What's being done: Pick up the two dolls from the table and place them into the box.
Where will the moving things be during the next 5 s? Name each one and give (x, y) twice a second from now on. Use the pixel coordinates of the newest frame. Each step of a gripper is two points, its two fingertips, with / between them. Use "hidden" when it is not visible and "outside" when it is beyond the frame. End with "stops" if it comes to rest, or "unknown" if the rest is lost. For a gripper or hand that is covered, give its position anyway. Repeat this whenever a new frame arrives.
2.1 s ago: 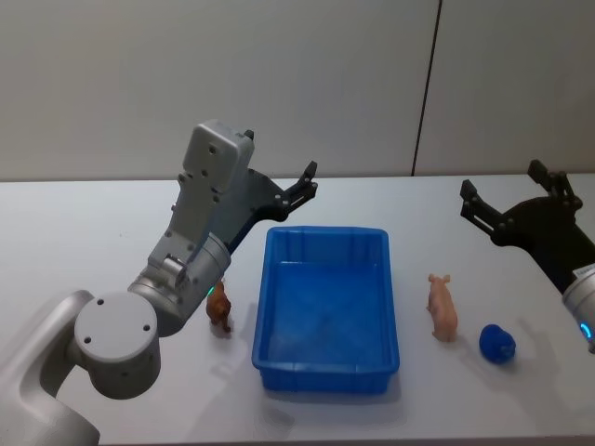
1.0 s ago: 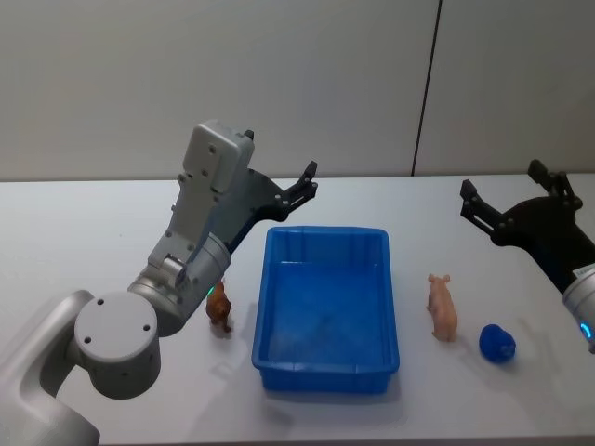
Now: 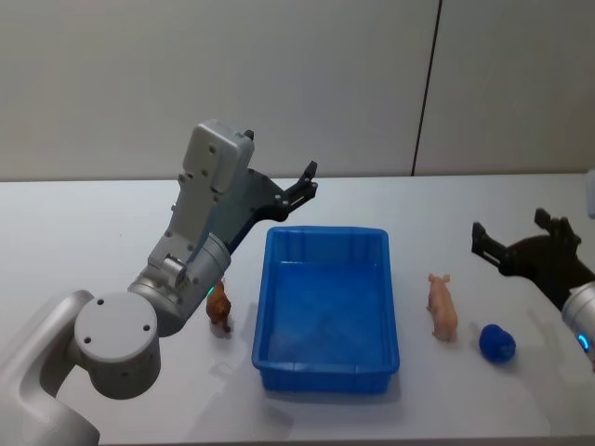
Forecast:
blue toy duck: (497, 344) (497, 344) (497, 344) (497, 344) (497, 343) (497, 337) (489, 316) (468, 270) (416, 240) (358, 231) (346, 246)
robot's right gripper: (479, 229)/(538, 215) (483, 273)/(541, 260) (483, 306)/(539, 293) (480, 332)/(533, 318) (479, 337)/(531, 323) (481, 340)/(513, 331) (475, 321)/(497, 314) (464, 274)/(483, 267) (411, 230)/(425, 223) (335, 233)/(355, 219) (306, 244)/(345, 217)

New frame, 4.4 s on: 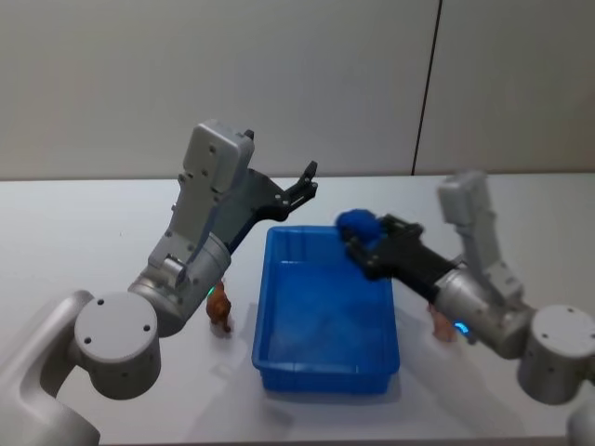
blue toy duck: (360, 228) (348, 243) (337, 258) (325, 273) stops
pink toy pig: (443, 308) (443, 308) (443, 308) (443, 308) (443, 308) (443, 308) (443, 308) (440, 297) (412, 291) (377, 285) (314, 295)
robot's right gripper: (348, 230)/(365, 219) (305, 243)/(340, 219) (329, 245)/(374, 221) (377, 258)/(429, 240) (418, 285)/(473, 274) (421, 304)/(474, 294) (418, 313)/(461, 305) (428, 301)/(447, 297) (428, 262)/(448, 257) (392, 227)/(412, 220) (331, 230)/(366, 214)

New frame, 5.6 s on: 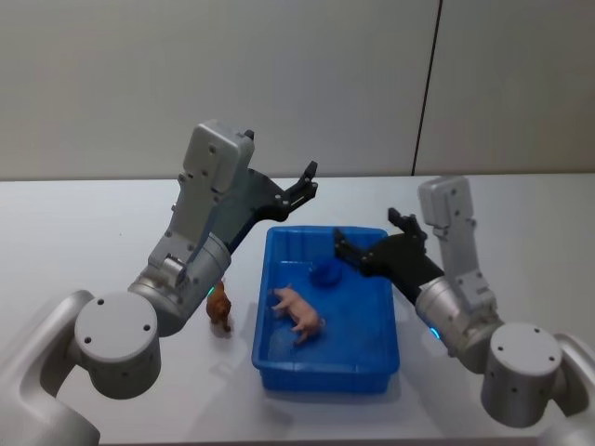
brown toy lion: (218, 304) (218, 304) (218, 304) (218, 304) (218, 304) (218, 304) (218, 304) (218, 304) (218, 304) (217, 298) (215, 286)
robot's left gripper: (248, 136)/(307, 166) (248, 136)/(307, 166) (245, 140)/(304, 170) (224, 166)/(283, 192) (217, 209)/(272, 230) (207, 251)/(260, 268) (198, 275)/(248, 289) (195, 285)/(244, 297) (195, 287)/(242, 298) (199, 294)/(234, 302) (201, 288)/(222, 294)
robot's right gripper: (337, 235)/(388, 215) (394, 237)/(449, 222) (437, 245)/(497, 233) (450, 247)/(511, 236) (455, 247)/(516, 237) stops

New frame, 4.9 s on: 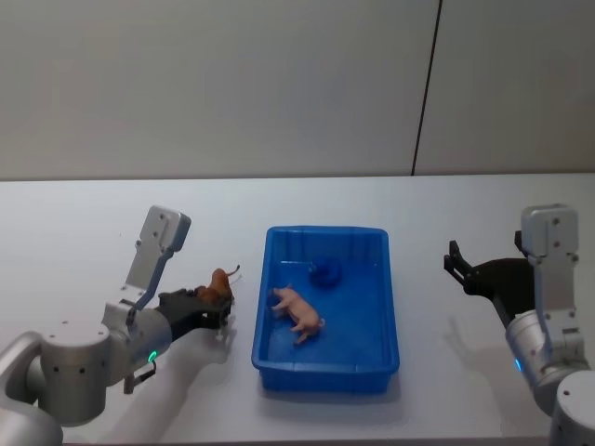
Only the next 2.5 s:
pink toy pig: (297, 313) (297, 313) (297, 313) (300, 319) (306, 330) (308, 333)
brown toy lion: (216, 293) (218, 254) (241, 213) (279, 231) (299, 289) (297, 294)
robot's left gripper: (202, 293)/(224, 299) (200, 255)/(222, 263) (224, 208)/(246, 219) (264, 187)/(289, 204) (305, 181)/(341, 217) (343, 187)/(375, 231)

